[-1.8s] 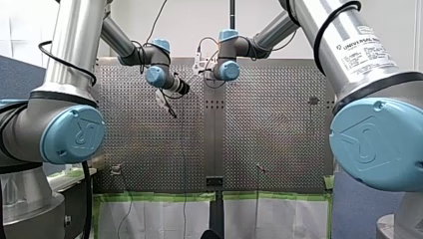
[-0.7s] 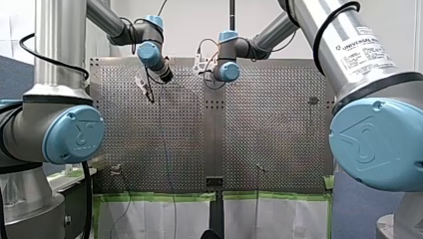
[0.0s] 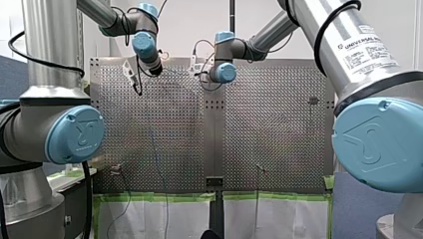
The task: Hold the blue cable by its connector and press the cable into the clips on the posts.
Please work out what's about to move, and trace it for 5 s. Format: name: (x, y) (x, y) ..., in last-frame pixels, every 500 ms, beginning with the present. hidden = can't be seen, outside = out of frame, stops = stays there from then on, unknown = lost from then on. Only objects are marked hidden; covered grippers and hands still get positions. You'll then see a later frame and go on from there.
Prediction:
blue cable with connector: (151, 137) (144, 136) (138, 135) (136, 135) (134, 135) (133, 135) (129, 135) (125, 135) (124, 135) (124, 135) (129, 135)
robot's left gripper: (157, 70) (146, 63) (139, 62) (135, 61) (134, 66) (133, 66) (131, 69) (129, 69) (127, 67) (128, 66) (130, 69)
robot's right gripper: (201, 76) (196, 70) (192, 68) (189, 59) (190, 61) (191, 66) (194, 67) (192, 66) (193, 66) stops

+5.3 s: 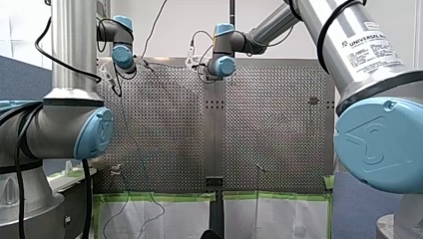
blue cable with connector: (130, 135) (137, 135) stops
robot's right gripper: (197, 67) (200, 67) (202, 68) (206, 68) stops

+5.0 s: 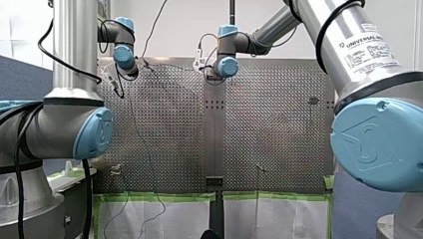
robot's left gripper: (132, 71) (133, 66) (135, 73) (136, 76) (140, 64) (141, 63) (138, 63) (140, 63) stops
robot's right gripper: (208, 69) (208, 69) (208, 69) (208, 69) (210, 71) (216, 71) stops

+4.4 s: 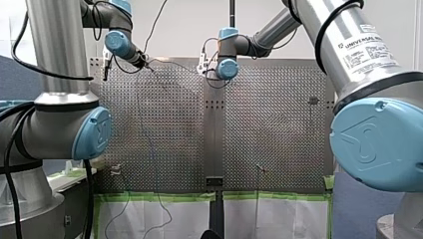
robot's left gripper: (142, 61) (142, 61) (143, 61) (151, 59) (156, 60) (158, 59) (160, 62) (159, 64) (159, 60) (159, 63) (164, 76)
robot's right gripper: (215, 74) (215, 74) (215, 74) (216, 74) (216, 75) (215, 75) (215, 75) (215, 75) (215, 75) (215, 77) (216, 90)

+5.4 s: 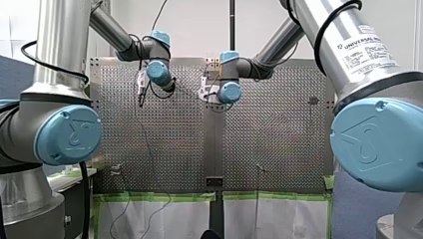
blue cable with connector: (151, 140) (143, 137) (139, 134) (137, 131) (136, 128) (136, 127) (140, 126) (146, 124) (149, 124) (152, 124) (155, 125)
robot's left gripper: (171, 87) (182, 101) (181, 111) (186, 125) (184, 144) (189, 159) (195, 161) (200, 160) (207, 164) (214, 173) (217, 180)
robot's right gripper: (217, 98) (218, 111) (224, 131) (231, 149) (241, 171) (245, 171) (250, 170) (262, 174) (268, 178) (276, 181) (285, 182)

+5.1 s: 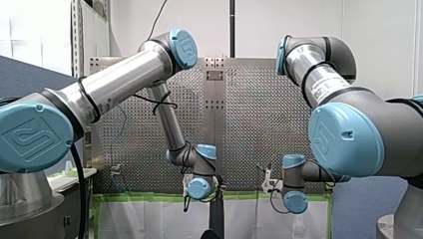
blue cable with connector: (156, 125) (157, 124) (159, 123) (161, 124) (164, 124) (166, 124) (168, 123) stops
robot's left gripper: (218, 181) (230, 171) (235, 182) (239, 183) (239, 177) (236, 177) (241, 172) (243, 172) (246, 169) (249, 174) (249, 183)
robot's right gripper: (285, 183) (285, 184) (284, 173) (288, 174) (294, 174) (300, 173) (302, 171) (305, 170) (304, 169) (304, 172) (304, 173)

